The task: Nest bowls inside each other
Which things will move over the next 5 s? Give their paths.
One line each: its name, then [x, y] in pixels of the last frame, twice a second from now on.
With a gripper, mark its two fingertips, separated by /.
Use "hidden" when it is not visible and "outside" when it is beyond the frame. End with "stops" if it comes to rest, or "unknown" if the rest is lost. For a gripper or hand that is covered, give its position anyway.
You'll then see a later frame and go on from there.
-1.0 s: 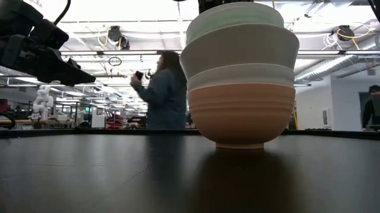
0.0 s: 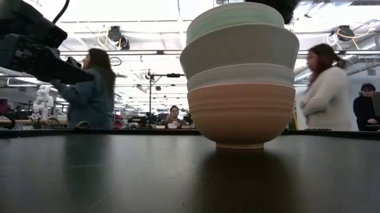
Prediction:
right gripper: [256, 38]/[262, 40] [284, 50]/[287, 53] [297, 63]/[300, 66] [298, 86]/[300, 89] [296, 91]/[298, 94] [293, 76]/[296, 79] [295, 64]/[296, 67] [297, 59]/[299, 62] [298, 56]/[300, 59] [299, 50]/[301, 53] [299, 43]/[300, 47]

